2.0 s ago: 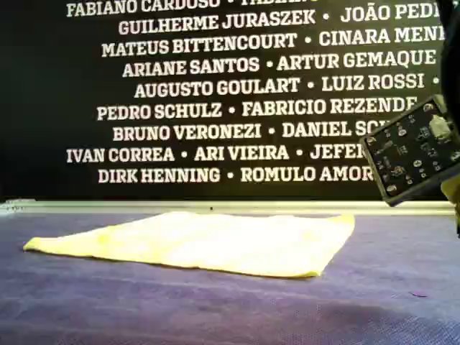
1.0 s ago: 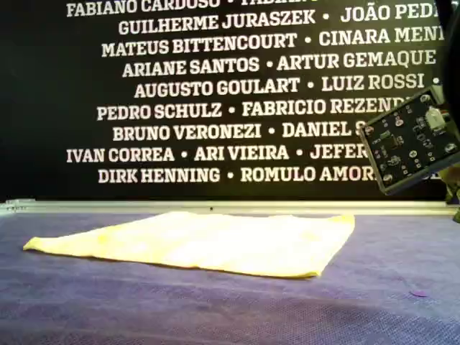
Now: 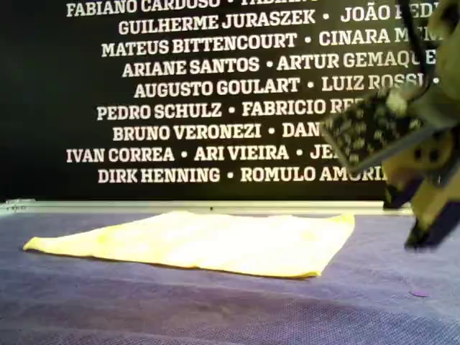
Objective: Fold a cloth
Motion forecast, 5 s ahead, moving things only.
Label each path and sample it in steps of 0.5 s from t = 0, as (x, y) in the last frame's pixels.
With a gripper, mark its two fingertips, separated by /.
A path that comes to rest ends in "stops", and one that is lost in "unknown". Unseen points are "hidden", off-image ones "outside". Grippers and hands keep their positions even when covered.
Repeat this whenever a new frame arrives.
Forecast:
yellow cloth: (217, 242) (217, 242) (217, 242) (209, 239) (207, 239) (208, 239) (209, 239) (210, 239) (211, 239) (203, 244) (199, 247)
left gripper: outside outside (0, 257)/(19, 234) (0, 259)/(27, 236) (14, 239)/(40, 218) (32, 244)/(55, 222) (50, 248)/(70, 226) (63, 238)/(76, 223) (75, 229)/(81, 221) (37, 239)/(45, 231) (6, 259)/(13, 250)
right gripper: (412, 247)/(388, 206) (351, 271)/(334, 237) (328, 287)/(313, 257) (295, 278)/(282, 247) (308, 271)/(293, 244) (309, 271)/(293, 244) (309, 271)/(293, 244) (307, 259)/(298, 244) (305, 248)/(302, 244) (349, 260)/(345, 254) (351, 241)/(344, 236)

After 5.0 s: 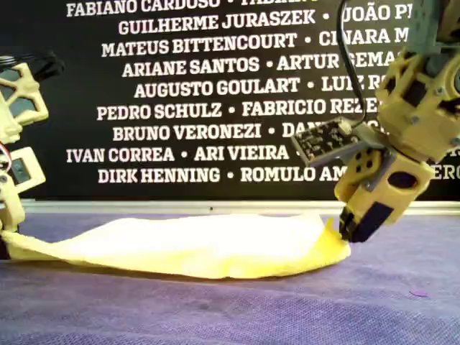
yellow cloth: (199, 247) (187, 227) (191, 229) (184, 236) (187, 241) (188, 243) (188, 243) (188, 243) (188, 243) (190, 238) (195, 227)
left gripper: (6, 259)/(13, 250) (70, 198)/(75, 190) (66, 211)/(70, 203) (40, 212)/(44, 204) (25, 228)/(30, 220) (19, 236)/(24, 227) (19, 236)/(24, 227) (19, 236)/(24, 227) (19, 236)/(24, 227) (36, 231)/(40, 223) (76, 220)/(81, 213)
right gripper: (351, 241)/(344, 236) (336, 192)/(330, 189) (353, 156)/(341, 147) (348, 160)/(335, 148) (346, 226)/(333, 209) (338, 250)/(326, 231) (324, 246)/(313, 226) (321, 254)/(312, 233) (323, 269)/(315, 252) (319, 254)/(315, 248) (312, 226)/(308, 222)

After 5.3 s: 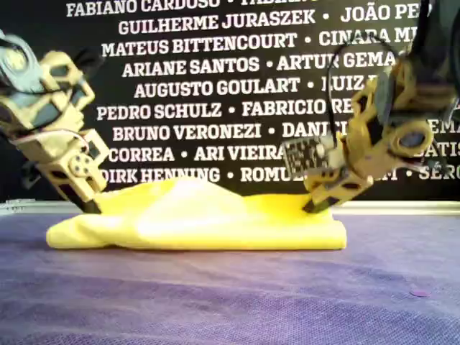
yellow cloth: (198, 221) (207, 215) (212, 222) (210, 225) (207, 228) stops
left gripper: (98, 213)/(102, 208) (125, 199)/(129, 195) (128, 198)/(137, 193) outside outside outside outside outside outside outside (28, 239)/(55, 206)
right gripper: (308, 211)/(305, 208) (302, 194)/(299, 191) (299, 185)/(290, 180) (309, 125)/(299, 117) (320, 60)/(309, 51) outside (389, 75)/(377, 60) (397, 92)/(382, 77) (400, 136)/(383, 118) (382, 214)/(365, 188) (335, 231)/(317, 206)

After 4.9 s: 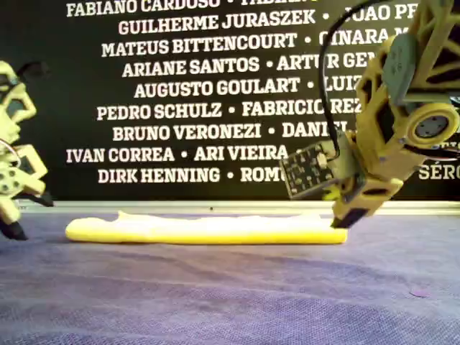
yellow cloth: (206, 229) (206, 229) (208, 229) (210, 230) (211, 230) (207, 225) (205, 221) (205, 230) (200, 244) (197, 252) (188, 261)
left gripper: (24, 239)/(52, 206) (55, 241)/(79, 208) (83, 243)/(106, 213) (92, 241)/(112, 221) (93, 241)/(100, 232) (79, 235)/(86, 226) (55, 229)/(61, 221) (25, 239)/(31, 230) (4, 252)/(10, 241) (0, 253)/(5, 241) outside
right gripper: (336, 228)/(318, 203) (328, 244)/(314, 219) (326, 244)/(313, 221) (325, 244)/(315, 226) (323, 243)/(319, 236) (324, 227)/(321, 221) (332, 213)/(329, 207) (350, 220)/(345, 213) (358, 229)/(352, 222) (357, 229)/(347, 219) (378, 239)/(353, 209)

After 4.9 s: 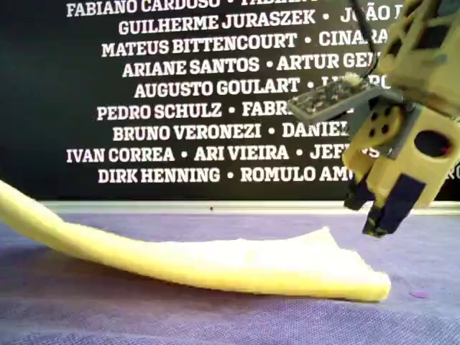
yellow cloth: (189, 259) (183, 267) (182, 270) (181, 270) (181, 270) (179, 268) (178, 266) (176, 264) (145, 261) (105, 265) (96, 267)
right gripper: (372, 235)/(351, 208) (405, 255)/(363, 216) (396, 257)/(364, 213) (377, 275)/(346, 232) (358, 293)/(328, 252) (346, 279)/(322, 246) (340, 245)/(323, 223) (333, 210)/(325, 199) (207, 209)/(200, 202) (49, 246)/(42, 239) (10, 255)/(0, 243)

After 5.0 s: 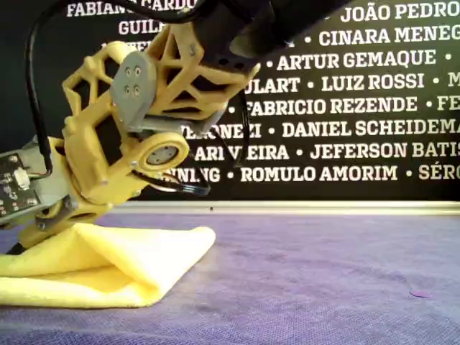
right gripper: (10, 255)/(0, 243) (88, 151)/(63, 127) (305, 146)/(295, 134) (427, 90)/(419, 81) (443, 37)/(436, 30) outside outside outside outside outside outside

